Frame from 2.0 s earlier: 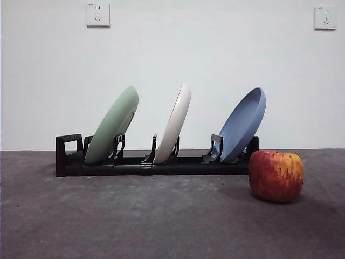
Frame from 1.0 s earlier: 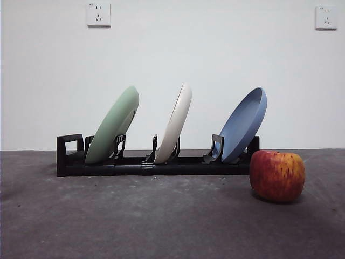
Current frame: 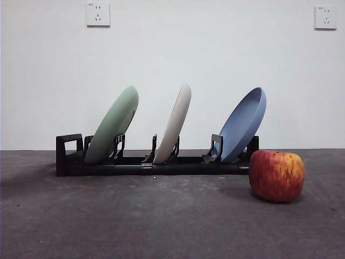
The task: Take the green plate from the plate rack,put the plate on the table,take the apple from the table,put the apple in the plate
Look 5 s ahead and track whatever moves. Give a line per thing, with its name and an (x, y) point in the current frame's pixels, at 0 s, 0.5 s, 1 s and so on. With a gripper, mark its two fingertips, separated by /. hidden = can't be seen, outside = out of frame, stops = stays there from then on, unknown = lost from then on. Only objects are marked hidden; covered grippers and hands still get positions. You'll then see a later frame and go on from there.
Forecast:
green plate: (112, 125) (112, 125) (112, 125) (112, 125) (112, 125) (114, 122) (125, 23) hidden (68, 37) (144, 126) (152, 175)
left gripper: outside outside (86, 20)/(112, 2) (109, 64)/(138, 52) (115, 97)/(141, 90) (132, 90)/(136, 91) outside outside outside (192, 119)/(200, 125) (198, 183)/(207, 192)
right gripper: outside (259, 0)/(284, 3) (269, 0)/(296, 19) (265, 0)/(292, 19) (266, 0)/(293, 19) (266, 0)/(293, 19) (266, 0)/(293, 19) (267, 0)/(294, 20) (268, 0)/(296, 21) (270, 0)/(300, 22) (270, 0)/(302, 23)

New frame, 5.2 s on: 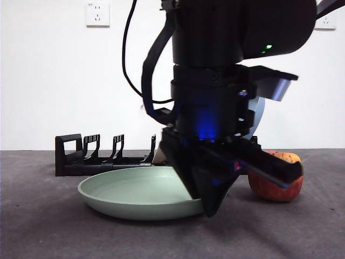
red apple: (276, 176) (276, 176) (276, 176) (276, 176) (276, 174) (274, 162) (179, 75) (157, 108) (157, 156) (149, 173) (150, 173)
left gripper: (199, 207)/(210, 217) (195, 46)/(234, 44) outside outside outside outside outside outside outside outside outside
right gripper: (271, 0)/(303, 24) (273, 2)/(317, 29) (287, 30)/(339, 56) (272, 92)/(330, 108) (251, 153)/(307, 160) (255, 152)/(301, 157) (166, 57)/(203, 83) (139, 98)/(181, 108) (138, 150)/(181, 148) (130, 169)/(174, 162) (125, 171)/(179, 166)

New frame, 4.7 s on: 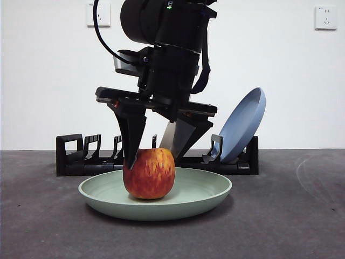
right gripper: (129, 169)/(174, 162) (122, 170)/(183, 166) (123, 49)/(182, 65) outside (305, 0)/(333, 2) outside outside outside outside outside outside

